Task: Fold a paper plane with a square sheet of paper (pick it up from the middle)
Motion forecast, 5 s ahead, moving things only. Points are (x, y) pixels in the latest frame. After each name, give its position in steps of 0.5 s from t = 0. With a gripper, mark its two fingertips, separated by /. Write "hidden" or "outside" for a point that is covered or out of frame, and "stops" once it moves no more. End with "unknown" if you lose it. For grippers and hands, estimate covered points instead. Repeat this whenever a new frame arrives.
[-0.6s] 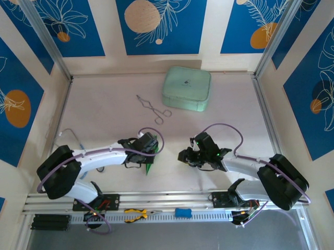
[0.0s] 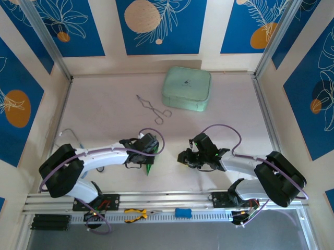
green paper airplane: (152, 153) (154, 153) (156, 152) (158, 150) (158, 149) (157, 150) stops
robot's left gripper: (147, 158)/(150, 158) (149, 158)/(152, 159) (151, 158)/(155, 159) (152, 157)/(159, 157) (151, 156)/(160, 157) (149, 155)/(159, 155) (149, 149)/(160, 149) (130, 144)/(142, 143) (137, 147)/(146, 144) (116, 136)/(128, 131) (85, 128)/(104, 122)
robot's right gripper: (178, 160)/(181, 161) (178, 160)/(181, 161) (179, 158)/(182, 160) (182, 157)/(186, 159) (184, 156)/(188, 158) (186, 156)/(190, 158) (190, 153)/(193, 155) (192, 146)/(197, 149) (196, 142)/(201, 145) (210, 121)/(223, 123) (212, 119)/(224, 118)

